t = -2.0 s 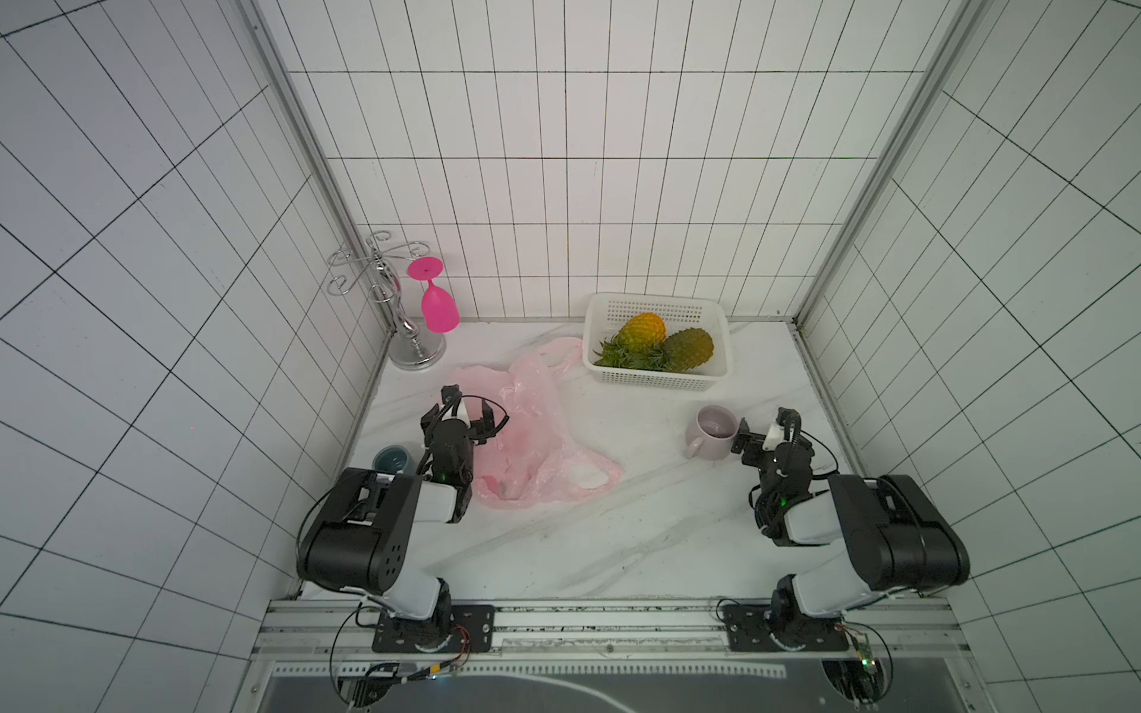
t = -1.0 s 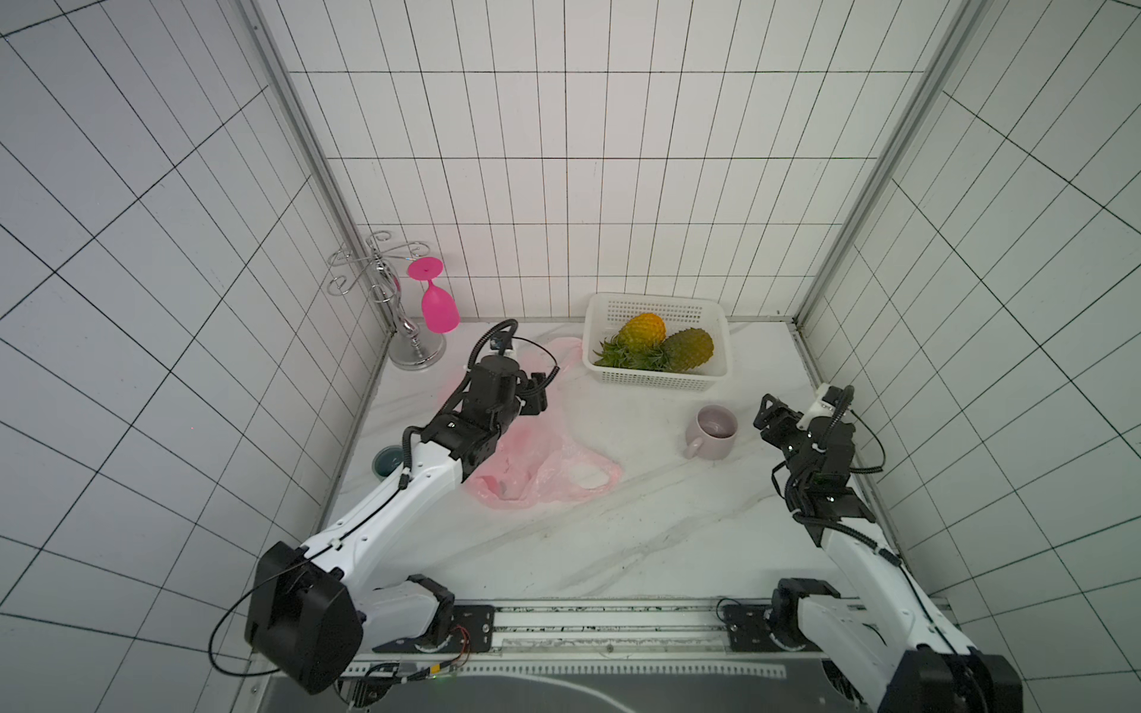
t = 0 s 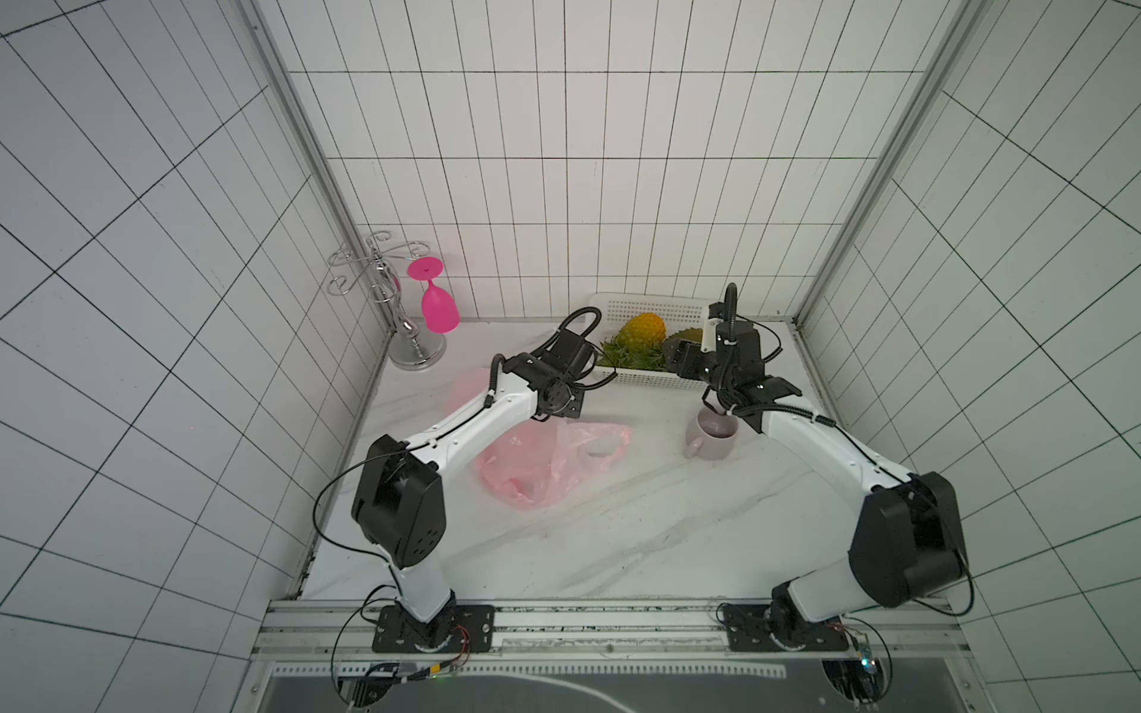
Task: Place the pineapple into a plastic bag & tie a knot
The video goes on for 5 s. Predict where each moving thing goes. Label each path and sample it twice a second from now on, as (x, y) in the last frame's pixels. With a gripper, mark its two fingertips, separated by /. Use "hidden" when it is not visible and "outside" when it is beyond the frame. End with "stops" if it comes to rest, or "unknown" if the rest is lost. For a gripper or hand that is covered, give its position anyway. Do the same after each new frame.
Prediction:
pink plastic bag: (535, 438) (543, 453) (544, 460) (545, 460) (544, 458) (549, 440) (569, 411) (577, 403) (575, 420) (572, 427) (560, 432)
green pineapple: (676, 351) (676, 351) (676, 351) (676, 349) (671, 346) (660, 308) (657, 295) (649, 314) (610, 341) (595, 372) (586, 405)
robot's left gripper: (562, 402)/(562, 403) (547, 411)/(547, 411) (546, 426)/(546, 426) (549, 424)/(549, 424) (545, 424)/(545, 424) (541, 410)/(542, 410) (552, 394)/(552, 394) (560, 394)/(560, 394) (559, 402)/(559, 402) stops
robot's right gripper: (663, 345)/(693, 351) (646, 323)/(669, 330) (646, 345)/(670, 352) (648, 352)/(658, 356) (655, 343)/(655, 344) (665, 299)/(666, 299) (667, 278)/(667, 279) (650, 291)/(650, 291) (614, 320)/(614, 321) (604, 361)/(604, 361) (592, 394)/(592, 394)

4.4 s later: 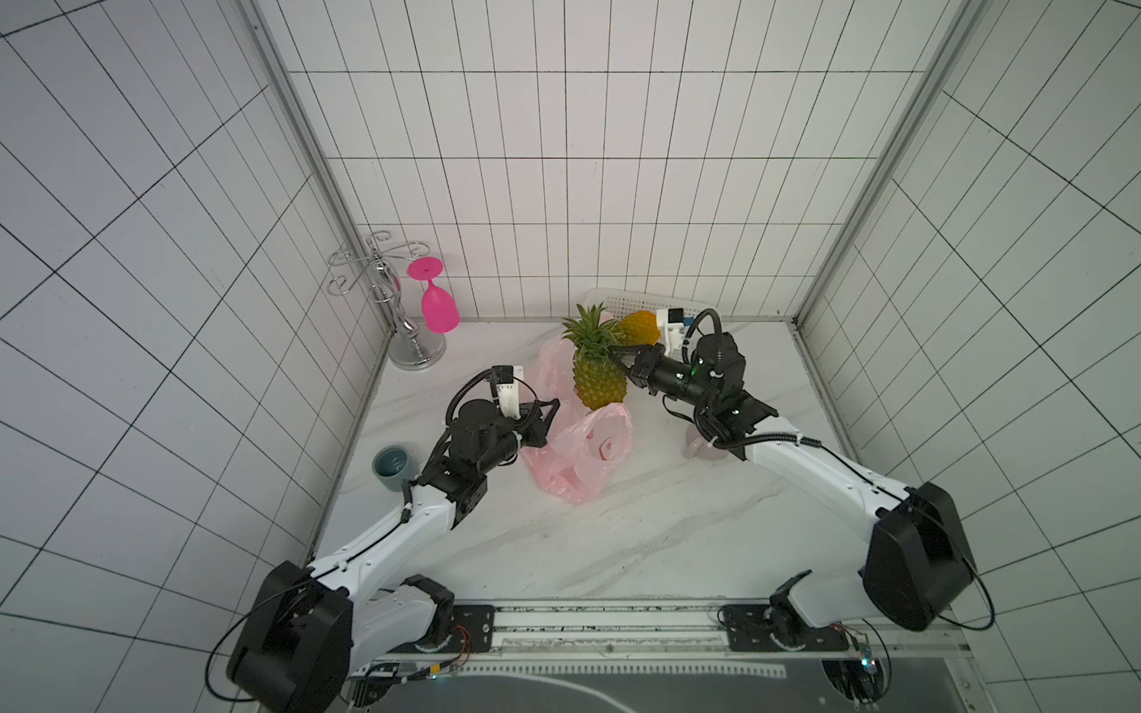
pink plastic bag: (574, 426) (563, 431) (551, 433) (535, 424) (523, 414) (524, 408) (526, 408) (526, 405) stops
green pineapple: (597, 365) (588, 398) (576, 421) (561, 415) (553, 413) stops
robot's left gripper: (558, 402)/(558, 402) (558, 403)/(558, 403) (557, 404)/(557, 404) (563, 398)/(564, 398) (547, 402)/(547, 402) (536, 401)/(536, 401) (534, 404)/(535, 404) (533, 396)/(533, 396) (517, 393)/(539, 394) (495, 420)/(522, 418) (541, 498)/(568, 496)
robot's right gripper: (605, 352)/(605, 352) (595, 388)/(595, 389) (586, 410)/(586, 411) (567, 401)/(567, 401) (556, 415)/(558, 415) (582, 387)/(597, 388) (634, 364)/(660, 372) (618, 337)/(642, 349) (621, 325)/(644, 334) (611, 375)/(639, 365) (599, 401)/(627, 385)

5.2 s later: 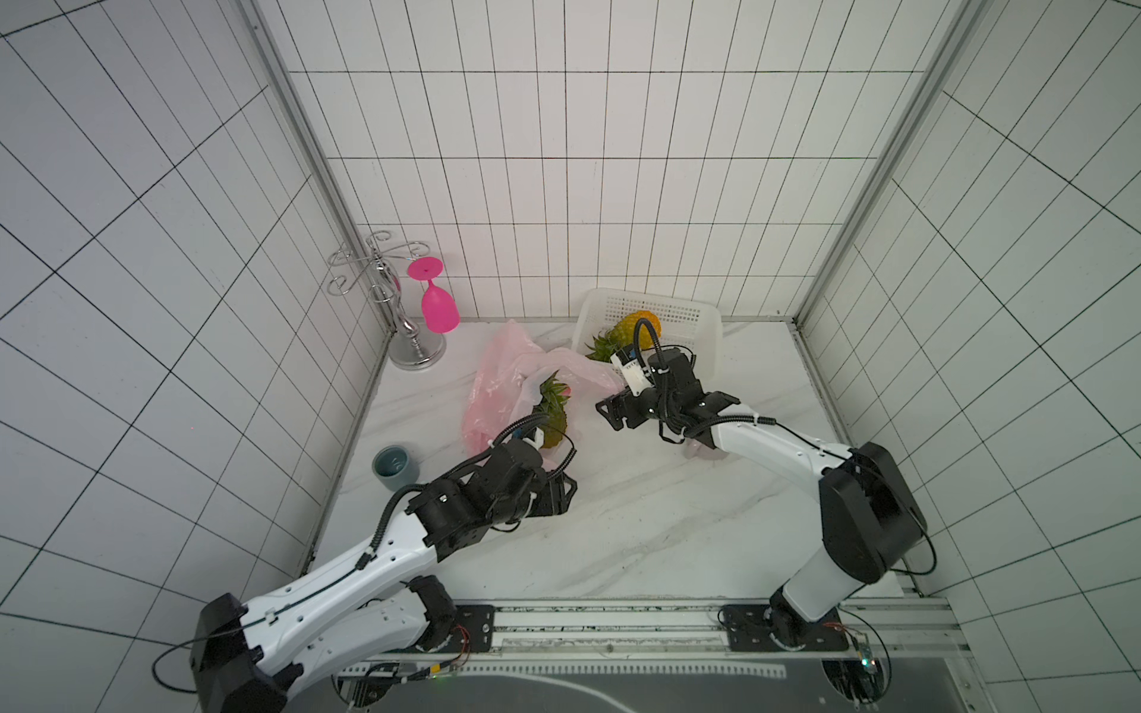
robot's left gripper: (547, 489)/(575, 486) (539, 468)/(572, 464) (539, 459)/(571, 454) (535, 444)/(561, 438) (548, 440)/(550, 440) (544, 470)/(571, 474) (508, 475)/(543, 467) (515, 474)/(544, 459) (512, 483)/(538, 462) (533, 466)/(540, 460) (535, 460)/(535, 460)
robot's right gripper: (597, 407)/(625, 391) (600, 406)/(623, 392) (602, 406)/(619, 397) (607, 403)/(610, 402) (608, 390)/(608, 390) (589, 401)/(606, 389) (553, 453)/(569, 433) (547, 480)/(552, 472) (545, 486)/(545, 485) (543, 493)/(544, 491) (617, 380)/(647, 368)

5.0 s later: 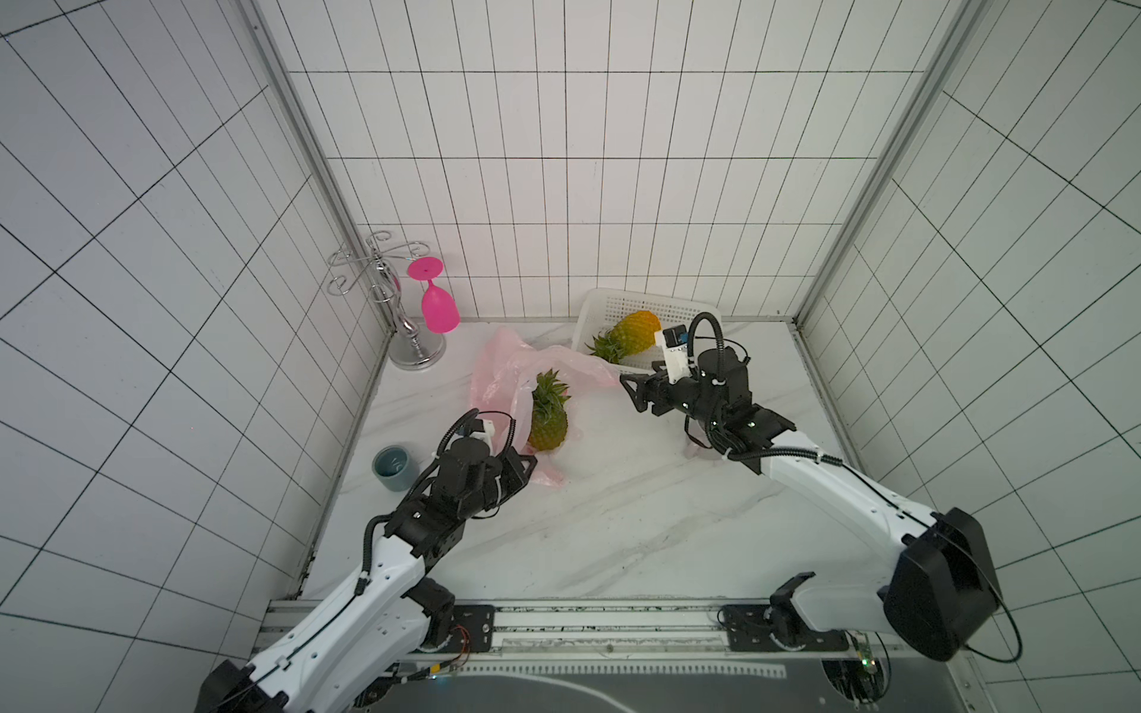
pink plastic bag: (526, 399) (526, 399) (527, 399) (541, 398) (567, 400) (579, 412) (579, 412) (562, 424) stops
green pineapple: (549, 414) (549, 414) (549, 414) (554, 416) (566, 422) (576, 430) (572, 433) (542, 440) stops
robot's left gripper: (535, 460)/(535, 460) (539, 465)/(539, 464) (539, 465)/(540, 465) (541, 454)/(541, 453) (523, 390)/(523, 390) (533, 432)/(534, 431) (544, 432)/(545, 432) (528, 427)/(529, 427) (532, 423)/(532, 423) (526, 432)/(526, 432) (524, 433)/(524, 433)
robot's right gripper: (618, 380)/(648, 368) (607, 407)/(635, 394) (596, 382)/(622, 368) (604, 369)/(605, 369) (628, 287)/(629, 287) (633, 339)/(634, 339) (637, 348)/(638, 348) (621, 324)/(648, 317) (646, 331)/(674, 321) (629, 306)/(651, 319) (617, 310)/(634, 331)

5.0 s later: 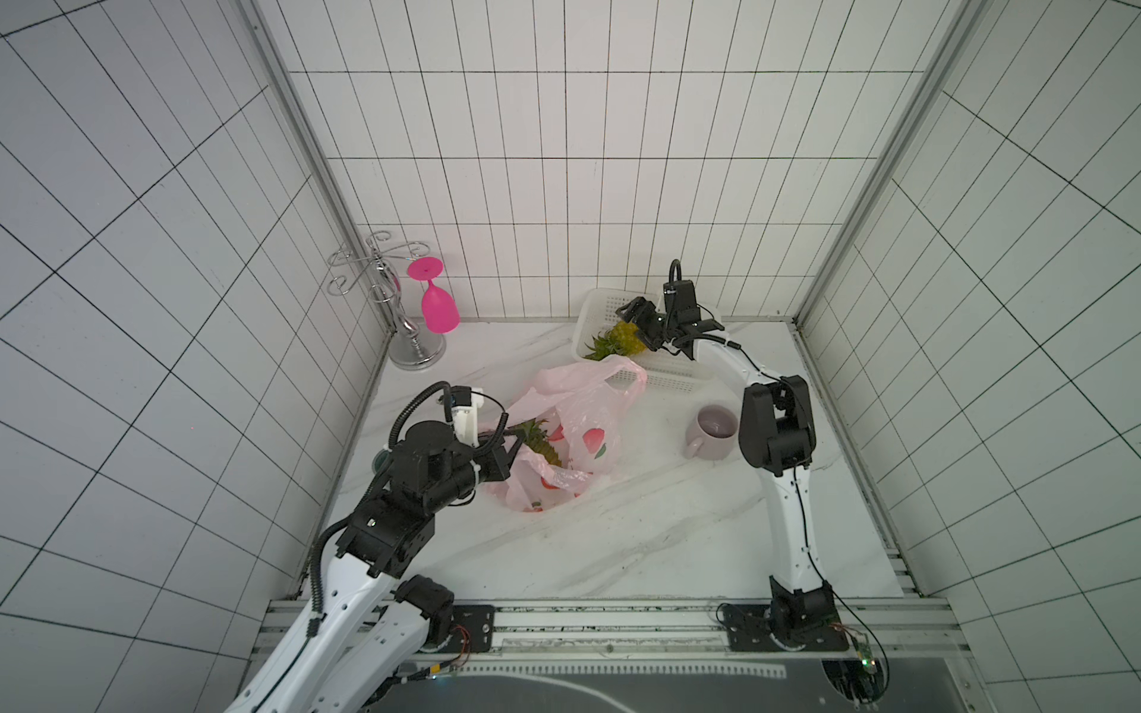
yellow pineapple: (624, 339) (624, 339) (624, 336) (626, 329) (637, 315) (672, 283) (672, 361) (610, 470) (583, 483) (572, 463) (571, 436)
robot's left gripper: (524, 433)/(524, 433) (523, 432)/(523, 432) (521, 432)/(521, 432) (521, 436)/(521, 436) (523, 437)/(523, 437) (523, 439)/(523, 439) (523, 442)/(523, 442) (525, 452)/(526, 452) (531, 462)/(531, 462) (541, 478)/(542, 478) (566, 494)/(566, 494)
robot's right gripper: (617, 310)/(634, 331) (624, 316)/(640, 339) (629, 320)/(647, 348) (626, 325)/(634, 343) (638, 322)/(641, 330) (690, 266)/(697, 272) (682, 365)/(686, 361) (621, 472)/(623, 469) (592, 483)/(597, 485) (580, 453)/(585, 460) (577, 408)/(581, 417)

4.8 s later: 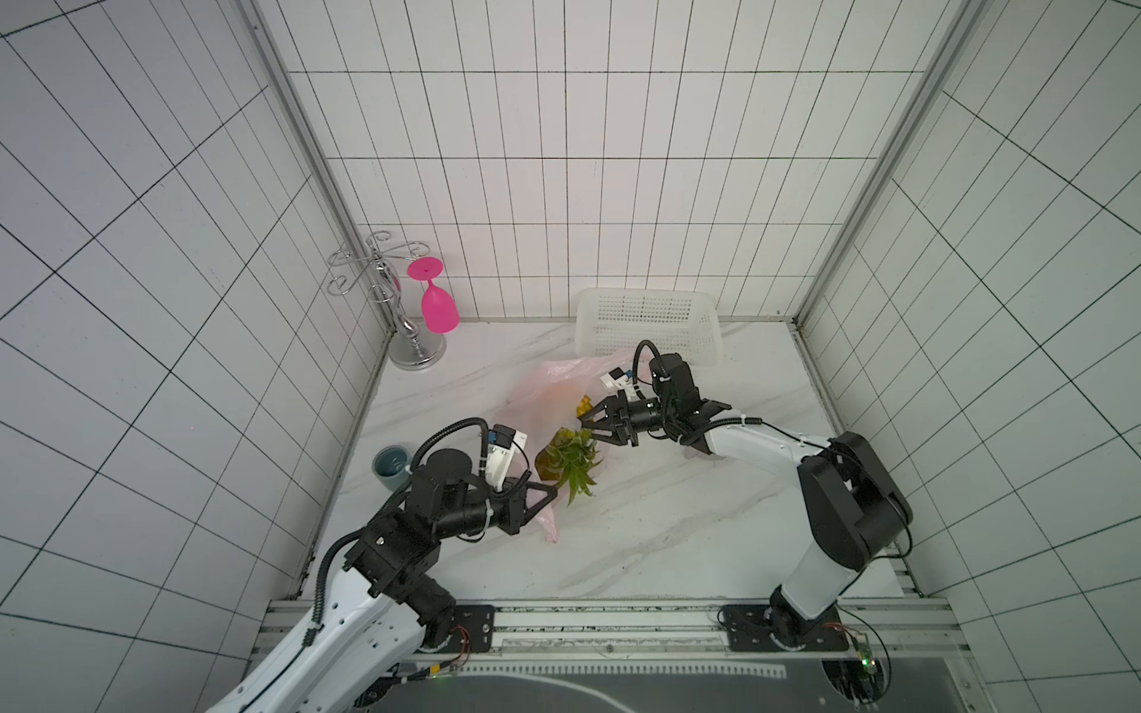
pink plastic bag: (549, 433) (544, 436) (541, 443) (541, 447) (543, 446) (547, 443) (553, 439) (560, 435) (582, 434) (595, 431) (600, 423)
yellow pineapple: (572, 444) (569, 427) (571, 430) (576, 440) (578, 442) (580, 440) (585, 436) (590, 431) (599, 437) (611, 432) (617, 421)
robot's left gripper: (556, 492)/(557, 492) (567, 478)/(567, 478) (571, 457)/(571, 457) (568, 453)/(568, 453) (567, 452)/(567, 452) (567, 452)/(567, 452) (567, 452)/(568, 452) (558, 442)/(558, 442) (514, 396)/(514, 396) (519, 421)/(519, 421) (539, 403)/(539, 403)
robot's right gripper: (576, 423)/(580, 432) (568, 420)/(575, 427) (566, 417)/(580, 424) (572, 419)/(593, 424) (623, 382)/(647, 387) (617, 399)/(639, 402) (611, 372)/(621, 375) (638, 352)/(639, 352) (664, 346)/(665, 346) (656, 340)/(657, 340) (639, 364)/(661, 358)

